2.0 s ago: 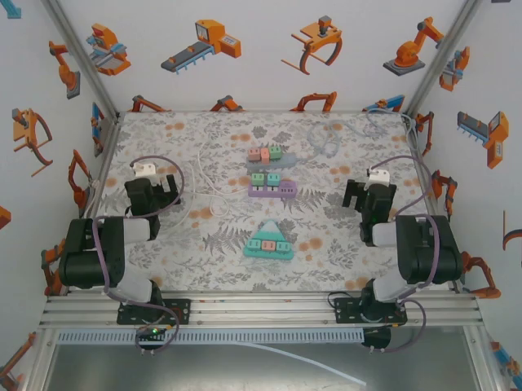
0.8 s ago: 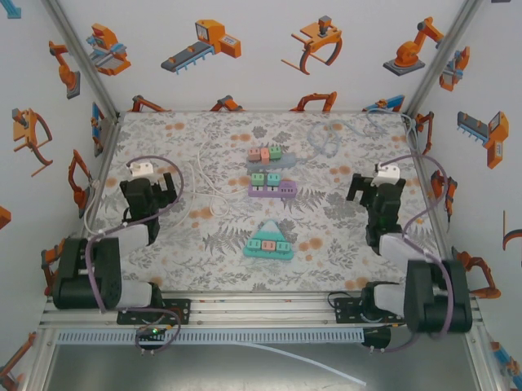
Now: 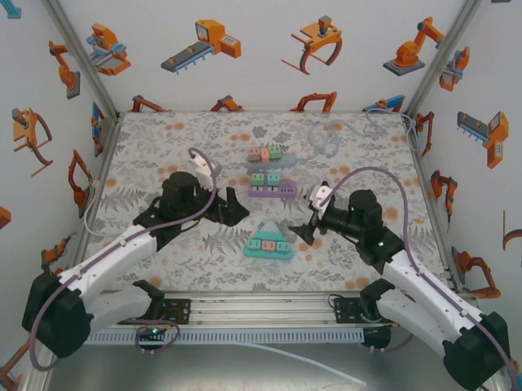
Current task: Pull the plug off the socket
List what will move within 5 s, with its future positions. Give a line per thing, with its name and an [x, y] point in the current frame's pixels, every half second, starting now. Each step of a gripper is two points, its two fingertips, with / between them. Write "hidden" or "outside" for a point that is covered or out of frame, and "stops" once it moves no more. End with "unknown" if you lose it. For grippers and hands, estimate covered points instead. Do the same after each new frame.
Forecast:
teal triangular power strip: [268, 242] [268, 242] [268, 244] [266, 241] [268, 238] [270, 235] [269, 232] [268, 232] [270, 232] [272, 231] [278, 229]
pink plug: [268, 245] [268, 245] [268, 247] [265, 245] [267, 241] [268, 237] [268, 236] hidden hidden [274, 235] [278, 233]
teal plug: [254, 244] [254, 244] [254, 245] [251, 244] [253, 240] [255, 235] [254, 235] [254, 238] [257, 237] [259, 237] [264, 235]
robot's left gripper: [226, 191]/[246, 199] [253, 205]/[270, 214] [261, 218]/[273, 226] [259, 221]/[269, 225] [259, 218]/[268, 221] [263, 211]/[271, 213] [256, 214]/[271, 218] [258, 215]/[270, 218] [258, 216]/[269, 218] [260, 216]/[270, 219] [266, 215]/[276, 217]
robot's right gripper: [287, 219]/[300, 193] [279, 252]/[281, 229] [275, 253]/[275, 243] [273, 250]/[273, 240] [273, 247]/[273, 237] [274, 243]/[275, 233] [267, 244]/[266, 234] [266, 244]/[264, 230] [274, 242]/[272, 227] [275, 238]/[273, 230] [280, 236]/[279, 227]

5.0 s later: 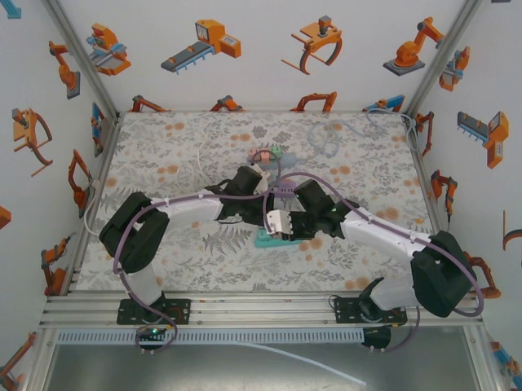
teal plug: hidden [293, 222] [291, 208] [299, 226] [306, 244] [310, 251] stops
robot's left gripper: [266, 215]/[276, 217] [269, 214]/[279, 216] [271, 211]/[282, 214] [253, 204]/[269, 208] [241, 206]/[257, 221] [238, 217]/[254, 236] [233, 211]/[251, 230] [226, 203]/[251, 218] [236, 191]/[262, 198] [251, 192]/[277, 198] [255, 201]/[277, 206]
robot's right gripper: [280, 236]/[279, 227] [283, 229]/[283, 220] [280, 202]/[284, 193] [325, 183]/[333, 183] [316, 228]/[321, 231] [307, 232]/[312, 236] [314, 232]/[323, 237] [319, 214]/[330, 215] [300, 204]/[309, 191] [285, 227]/[286, 210] [278, 238]/[278, 224]

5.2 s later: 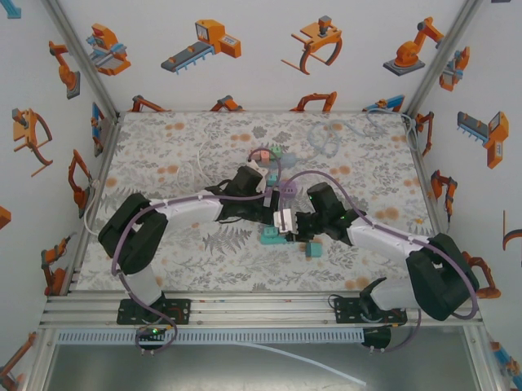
pink plug: [285, 231] hidden hidden hidden hidden hidden hidden [291, 222] [304, 233] [292, 249] [291, 248]
robot's left gripper: [258, 203]/[279, 208] [260, 206]/[280, 210] [260, 207]/[279, 210] [265, 207]/[284, 212] [265, 210]/[281, 214] [260, 210]/[276, 213] [258, 208]/[274, 210] [247, 200]/[268, 204] [245, 193]/[264, 209] [228, 203]/[245, 224] [227, 202]/[246, 222]
robot's right gripper: [277, 237]/[277, 226] [276, 234]/[276, 224] [276, 235]/[275, 226] [276, 237]/[276, 228] [273, 236]/[272, 226] [270, 233]/[270, 224] [268, 229]/[268, 219] [299, 209]/[305, 203] [307, 225]/[314, 228] [293, 237]/[300, 240] [294, 236]/[300, 239]

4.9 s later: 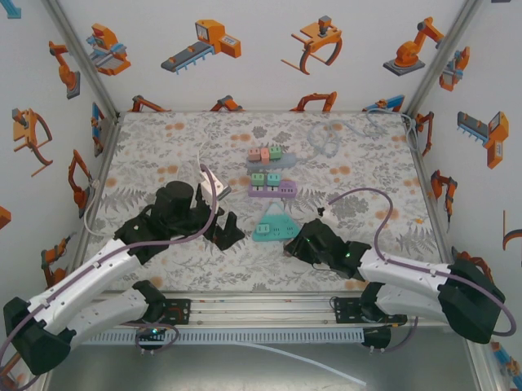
robot's left gripper: [227, 202]/[246, 222] [226, 201]/[246, 221] [225, 201]/[246, 218] [225, 195]/[250, 207] [239, 188]/[263, 193] [252, 197]/[271, 200] [254, 206]/[270, 209] [257, 208]/[272, 210] [258, 208]/[273, 211] [258, 203]/[273, 207] [251, 190]/[267, 196]
robot's right gripper: [293, 236]/[300, 239] [297, 236]/[306, 242] [305, 228]/[315, 232] [276, 231]/[283, 217] [259, 232]/[258, 217] [255, 235]/[254, 223] [254, 234]/[254, 224] [256, 234]/[255, 225] [258, 235]/[257, 225] [255, 226]/[254, 216] [258, 213]/[262, 203]

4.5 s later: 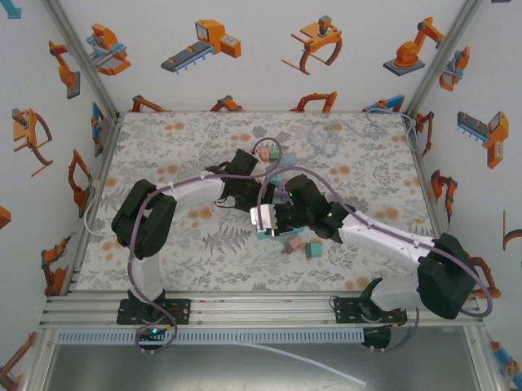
teal triangular power strip: [278, 218] [273, 215] [268, 213] stops
teal plug: [266, 225] [266, 227] [265, 230] [264, 236] [264, 247] [268, 249] stops
robot's left gripper: [258, 203]/[273, 207] [252, 190]/[268, 196] [232, 185]/[255, 194] [217, 192]/[241, 203] [218, 197]/[240, 209] [218, 197]/[241, 210] [216, 188]/[241, 200] [224, 171]/[249, 179] [225, 167]/[249, 171] [231, 172]/[253, 176] [234, 169]/[254, 174]
robot's right gripper: [255, 226]/[254, 216] [258, 213]/[262, 204] [267, 210]/[274, 208] [263, 225]/[271, 225] [260, 233]/[270, 234] [269, 234]/[281, 236] [275, 202]/[295, 196] [276, 170]/[288, 155] [265, 176]/[269, 160] [266, 182]/[267, 170] [264, 181]/[265, 170]

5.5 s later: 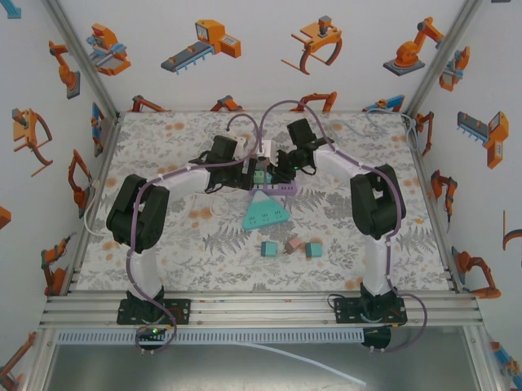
light teal plug: [272, 176] [272, 174] [275, 164] [297, 186] [310, 221] [308, 234] stops
robot's left gripper: [234, 169]/[254, 174] [233, 169]/[254, 174] [230, 169]/[253, 175] [223, 159]/[249, 165] [244, 192]/[264, 212] [247, 211]/[262, 235] [247, 212]/[264, 234] [246, 208]/[264, 229] [233, 189]/[258, 203] [216, 168]/[242, 169] [213, 165]/[235, 160]
robot's right gripper: [263, 177]/[264, 169] [262, 173]/[263, 166] [269, 161]/[272, 154] [299, 174]/[306, 171] [314, 210]/[320, 212] [311, 220]/[317, 223] [313, 224]/[321, 229] [320, 219]/[330, 224] [319, 184]/[330, 182] [281, 174]/[287, 157] [257, 178]/[257, 162]

